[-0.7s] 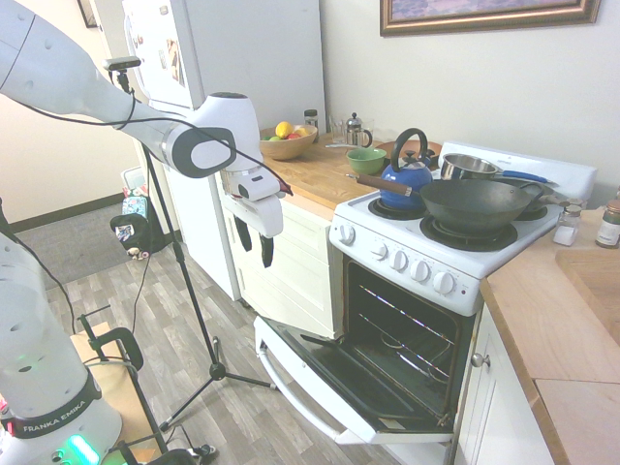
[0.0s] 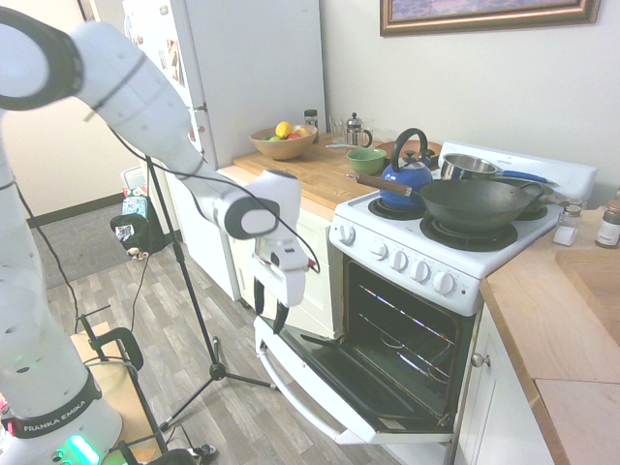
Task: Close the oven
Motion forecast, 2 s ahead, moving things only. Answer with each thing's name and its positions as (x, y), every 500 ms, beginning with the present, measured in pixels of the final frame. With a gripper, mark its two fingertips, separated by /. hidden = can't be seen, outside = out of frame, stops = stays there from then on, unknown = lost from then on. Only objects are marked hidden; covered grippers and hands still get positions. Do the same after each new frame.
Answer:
white oven door: (351, 386) (351, 386) (351, 386) (360, 380) (380, 364)
gripper: (274, 325)/(259, 308) (291, 389)/(276, 367) (288, 402)/(273, 379) (313, 378)/(296, 360) (322, 318)/(305, 306)

